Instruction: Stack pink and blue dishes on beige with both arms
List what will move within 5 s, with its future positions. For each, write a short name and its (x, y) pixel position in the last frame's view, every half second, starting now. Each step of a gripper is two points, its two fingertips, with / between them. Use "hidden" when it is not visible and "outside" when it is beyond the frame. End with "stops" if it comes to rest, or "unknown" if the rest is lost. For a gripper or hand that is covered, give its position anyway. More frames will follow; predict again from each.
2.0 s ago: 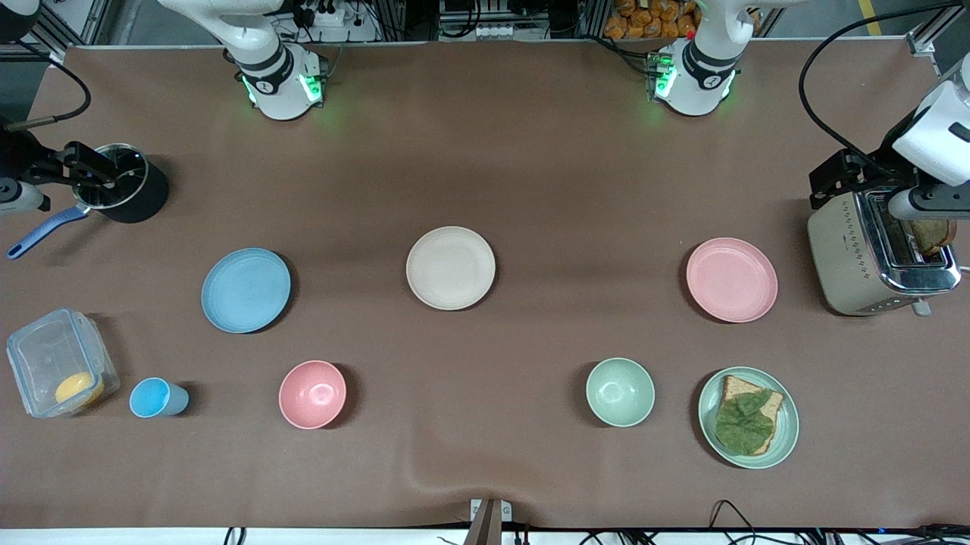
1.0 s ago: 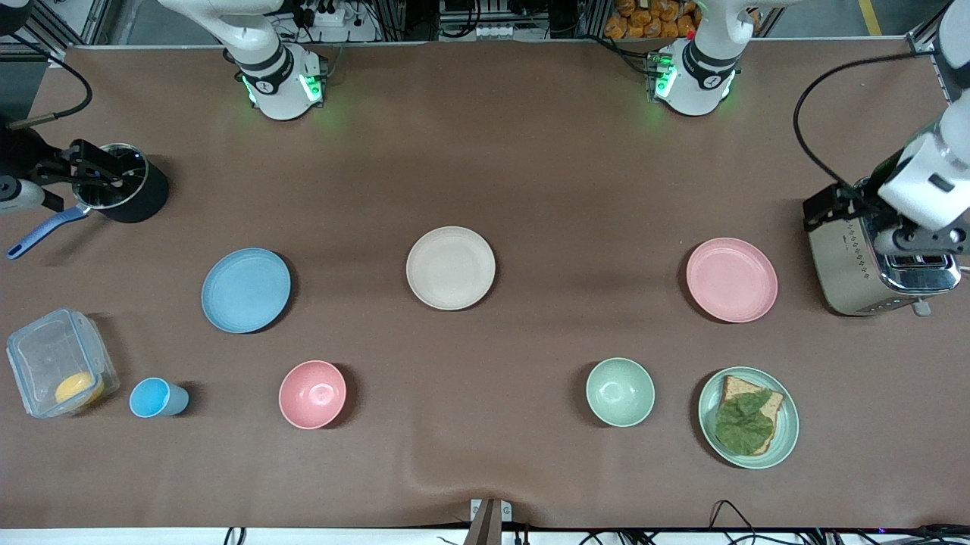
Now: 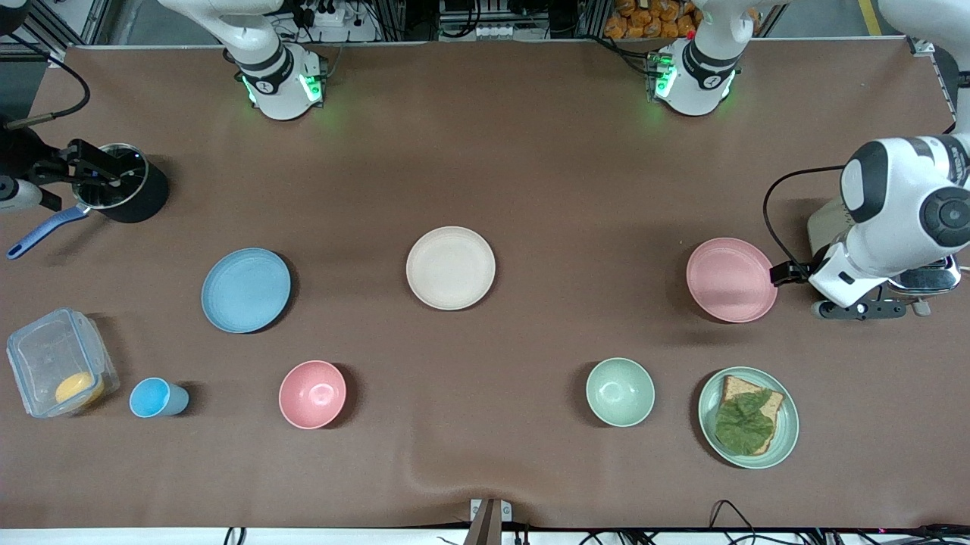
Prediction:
pink plate: (732, 280) (732, 280) (732, 280) (732, 283) (726, 293) (683, 296) (611, 289) (530, 267) (472, 251) (453, 250) (451, 256)
robot's left gripper: (777, 283)/(825, 282) (763, 287)/(806, 286) (759, 292)/(798, 290) (765, 292)/(787, 291) (767, 293)/(772, 293) (731, 304)/(733, 304) (668, 294)/(671, 294) (575, 260)/(578, 259) (506, 240)/(509, 240) (491, 241)/(494, 241) (491, 248)/(493, 247)
robot's right gripper: (63, 205)/(125, 192) (64, 205)/(125, 192) (63, 205)/(124, 192) (64, 205)/(125, 192) (61, 204)/(122, 192) (60, 203)/(121, 191) (57, 204)/(119, 193) (90, 231)/(145, 221) (131, 280)/(176, 276) (174, 292)/(208, 293) (197, 295)/(221, 296)

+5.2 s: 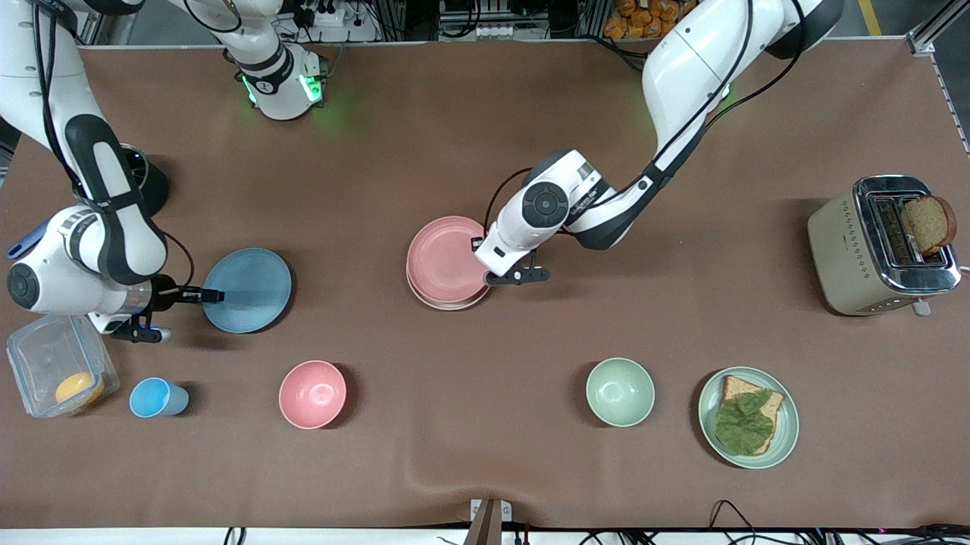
blue plate: (246, 291) (248, 291) (250, 289) (252, 287) (286, 276) (341, 261) (394, 255) (445, 263) stops
robot's left gripper: (490, 251)/(493, 251) (489, 255)/(491, 254) (473, 263)/(499, 261) (503, 270)/(549, 264) (655, 259)/(712, 255) (750, 218)/(816, 213) (852, 212)/(924, 205) (844, 209)/(918, 207) (835, 210)/(908, 210) stops
robot's right gripper: (200, 294)/(221, 296) (203, 294)/(220, 295) (211, 293)/(214, 293) (210, 293)/(211, 293) (217, 286)/(218, 286) (306, 269)/(307, 268) (348, 266)/(349, 266) (403, 270)/(404, 270) (404, 268)/(405, 268) (396, 271)/(414, 266) (347, 286)/(388, 272)

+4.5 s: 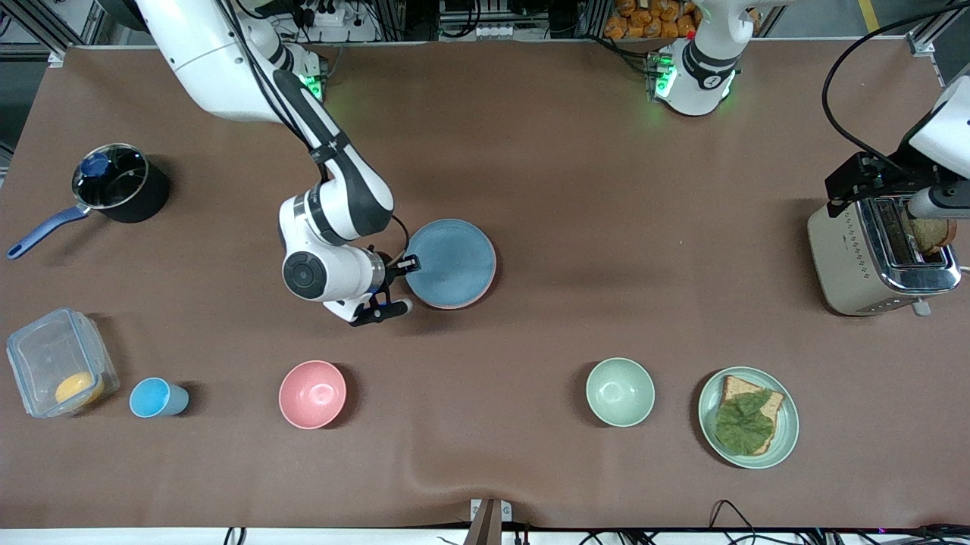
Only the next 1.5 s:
robot's right gripper: (395, 271)/(414, 266) (345, 286)/(386, 273) (254, 280)/(306, 267) (142, 244)/(205, 238)

